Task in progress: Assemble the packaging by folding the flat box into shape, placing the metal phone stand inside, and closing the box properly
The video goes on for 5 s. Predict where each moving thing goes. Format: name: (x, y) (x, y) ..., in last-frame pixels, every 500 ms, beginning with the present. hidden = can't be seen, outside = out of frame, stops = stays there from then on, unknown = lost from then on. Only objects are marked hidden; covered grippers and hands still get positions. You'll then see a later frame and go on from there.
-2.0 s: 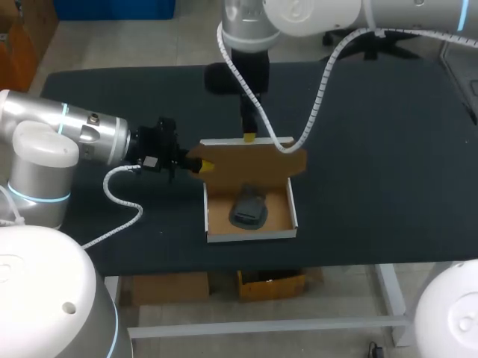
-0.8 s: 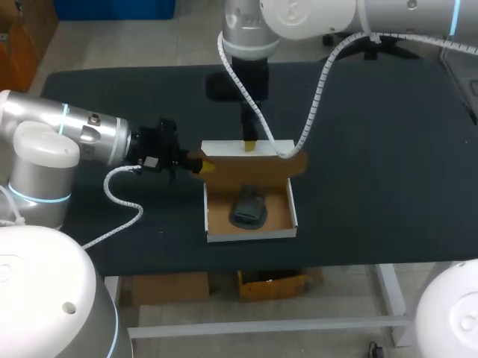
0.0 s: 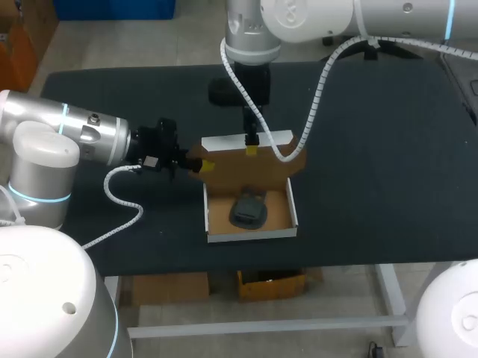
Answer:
robot's right gripper: (250, 144) (247, 139) (251, 122) (252, 108) (249, 105) (247, 106) (245, 118) (247, 124) (248, 131) (248, 133) (248, 136)

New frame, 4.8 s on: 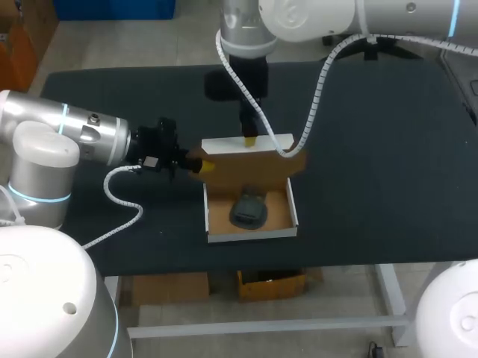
robot's right gripper: (248, 135) (248, 137) (247, 138) (247, 139) (247, 140) (247, 142) (246, 134) (252, 111) (258, 104) (259, 104) (261, 108)

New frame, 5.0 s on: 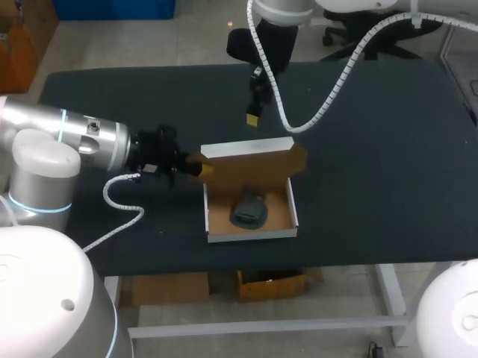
white cardboard box: (249, 190) (250, 197) (252, 203) (253, 207) (253, 208) stops
robot's left gripper: (208, 165) (210, 174) (211, 180) (213, 183) (212, 183) (212, 190) (213, 193) stops
robot's right gripper: (261, 108) (265, 112) (270, 114) (273, 116) (273, 118) (284, 134) (287, 135) (288, 143) (297, 156) (294, 161) (297, 168)

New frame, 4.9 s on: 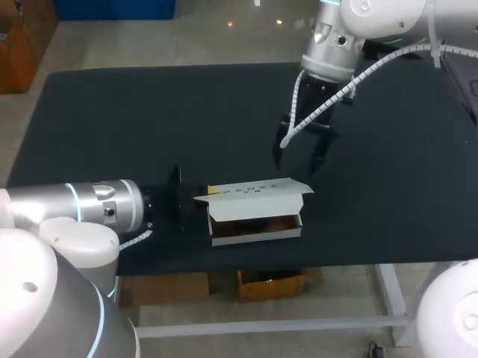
robot's left gripper: (213, 195) (213, 197) (213, 199) (212, 200) (213, 201) (208, 202) (191, 206) (169, 199) (166, 190) (175, 189) (178, 176)
robot's right gripper: (297, 168) (296, 177) (298, 185) (298, 190) (301, 193) (301, 193) (301, 194) (301, 195) (301, 195) stops

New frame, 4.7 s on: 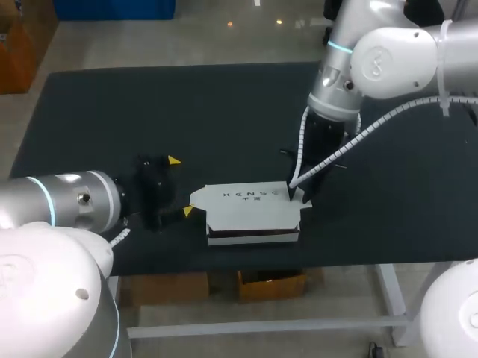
robot's left gripper: (180, 186) (178, 173) (183, 166) (186, 163) (192, 161) (192, 167) (194, 165) (204, 175) (206, 187) (208, 192) (209, 196)

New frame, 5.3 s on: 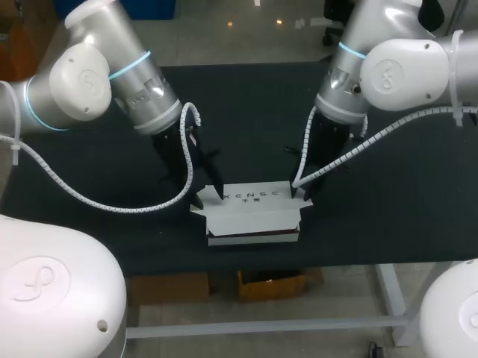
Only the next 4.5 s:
robot's left gripper: (210, 197) (208, 202) (211, 203) (211, 205) (211, 204) (213, 204) (212, 204) (208, 206) stops
robot's right gripper: (304, 194) (305, 198) (305, 201) (306, 202) (304, 205) (306, 208) (304, 208) (304, 208) (302, 206) (302, 204)

